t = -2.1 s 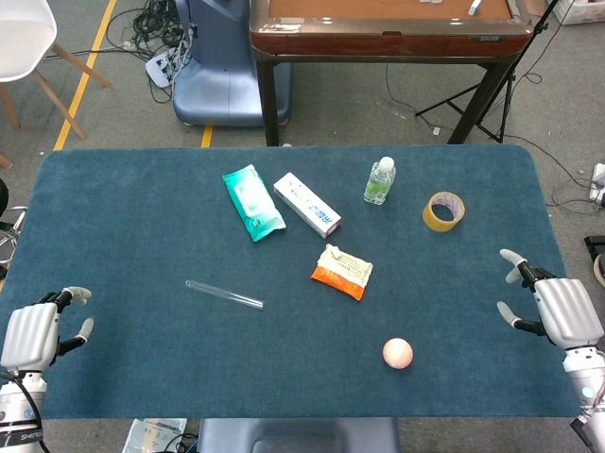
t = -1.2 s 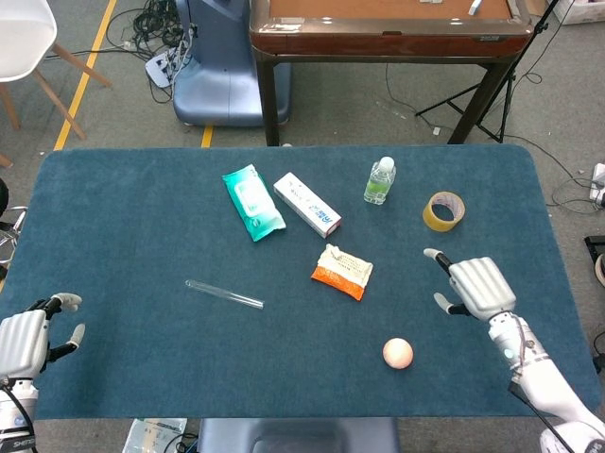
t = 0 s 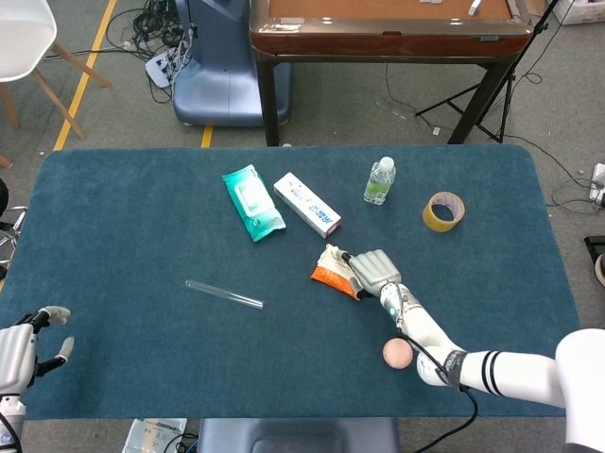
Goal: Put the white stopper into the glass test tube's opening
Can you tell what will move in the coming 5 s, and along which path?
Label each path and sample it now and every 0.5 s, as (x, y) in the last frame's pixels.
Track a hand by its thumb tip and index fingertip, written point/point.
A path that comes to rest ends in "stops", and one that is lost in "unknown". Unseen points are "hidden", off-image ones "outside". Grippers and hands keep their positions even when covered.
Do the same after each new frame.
white stopper: (336, 252) (337, 252) (350, 248) (370, 242) (370, 242) (370, 242) (370, 242) (372, 246) stops
left robot hand: (71, 339)/(69, 313) (72, 341)/(70, 315) (72, 343)/(70, 316) (69, 346)/(67, 319) (69, 347)/(67, 320) (68, 348)/(66, 321) (68, 348)/(67, 322) (71, 348)/(69, 322) (73, 345)/(72, 318) (96, 332)/(101, 304) (154, 316)/(169, 284)
right robot hand: (352, 280)/(337, 253) (363, 278)/(349, 250) (375, 276)/(361, 246) (363, 273)/(349, 243) (383, 261)/(373, 232) (377, 258)/(368, 231) (377, 260)/(368, 234) (381, 265)/(371, 239) (388, 266)/(377, 242) (403, 260)/(395, 227) (432, 255)/(428, 211)

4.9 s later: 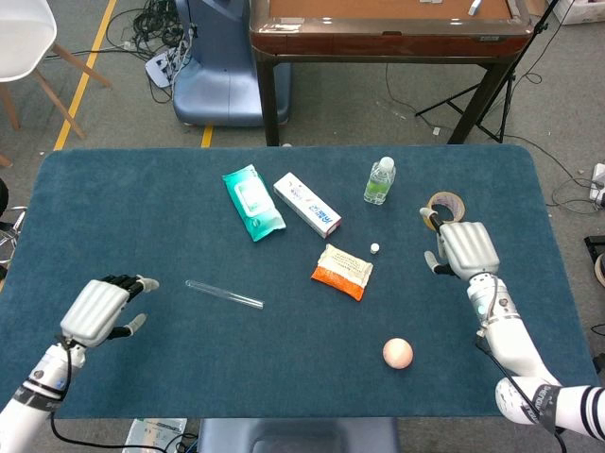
glass test tube: (224, 294) (224, 294) (224, 294) (224, 294) (224, 294) (223, 295) (225, 295) (205, 290) (184, 295) (178, 302) (177, 302)
left robot hand: (144, 317)/(157, 285) (195, 312)/(218, 281) (216, 307)/(233, 285) (228, 305)/(240, 285) (230, 303)/(240, 286) (230, 301)/(238, 289) (231, 301)/(236, 289) (217, 299)/(219, 285) (198, 306)/(200, 291) (194, 313)/(195, 299) (193, 313)/(194, 299)
right robot hand: (427, 254)/(423, 210) (451, 259)/(448, 213) (458, 264)/(457, 219) (460, 268)/(458, 223) (463, 270)/(462, 225) (466, 271)/(464, 226) (465, 271)/(463, 227) (440, 263)/(438, 234) (411, 256)/(409, 235) (385, 259)/(384, 236) (378, 258)/(378, 239)

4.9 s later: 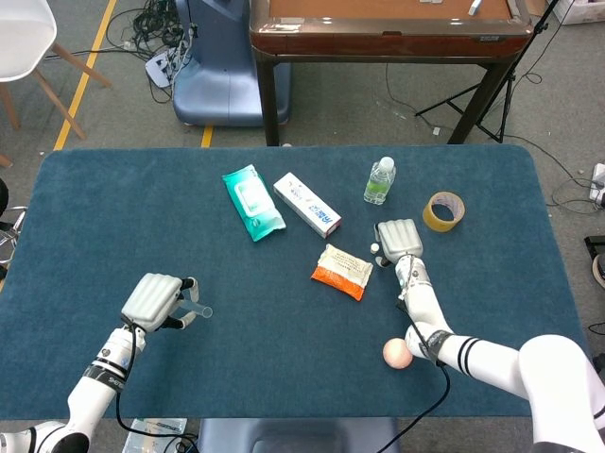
white stopper: (374, 248) (374, 248) (374, 248) (373, 248) (373, 247) (367, 247) (333, 264) (299, 277) (288, 286) (285, 288) (284, 289)
glass test tube: (178, 302) (176, 301) (174, 300) (174, 299) (175, 298) (182, 295) (211, 299) (236, 301) (247, 296) (251, 296) (252, 298)
left robot hand: (194, 313)/(195, 299) (192, 312)/(193, 298) (191, 311)/(191, 298) (190, 310)/(191, 297) (191, 307)/(191, 295) (198, 303)/(198, 288) (225, 305)/(226, 290) (249, 304)/(249, 289) (259, 300)/(259, 285) (264, 301)/(264, 286) (266, 302)/(266, 287)
right robot hand: (378, 259)/(378, 239) (375, 257)/(376, 240) (375, 255)/(376, 241) (373, 253)/(375, 242) (373, 252)/(375, 241) (367, 253)/(370, 240) (334, 270)/(336, 257) (302, 285)/(302, 271) (289, 293)/(290, 278) (286, 294)/(287, 280) (286, 296)/(286, 282)

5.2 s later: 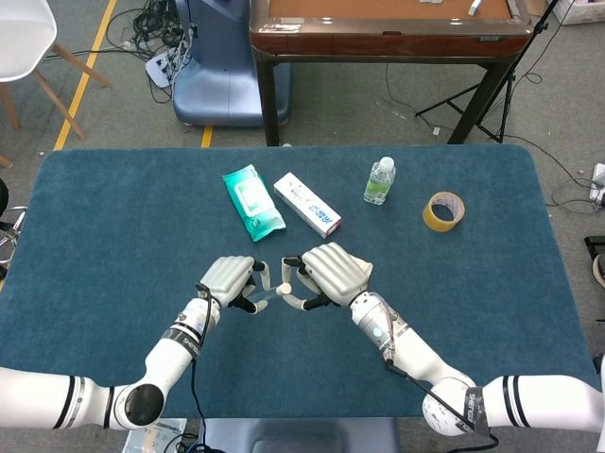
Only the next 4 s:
white stopper: (284, 290) (282, 292) (282, 292) (283, 292) (273, 293) (263, 293) (261, 296) (267, 300) (266, 299)
glass test tube: (252, 298) (252, 300) (250, 299) (245, 295) (227, 289) (216, 288) (216, 292) (223, 297) (222, 295)
left robot hand: (267, 303)/(267, 288) (267, 304)/(267, 290) (264, 303)/(265, 289) (259, 302)/(259, 287) (239, 297)/(240, 283) (227, 296)/(228, 283) (227, 299)/(228, 287) (234, 303)/(235, 287) (234, 299)/(242, 266)
right robot hand: (285, 296)/(285, 282) (284, 299)/(284, 284) (285, 299)/(283, 283) (289, 300)/(277, 267) (317, 288)/(302, 236) (349, 278)/(338, 225) (370, 277)/(361, 225) (379, 276)/(372, 224) (391, 274)/(386, 221)

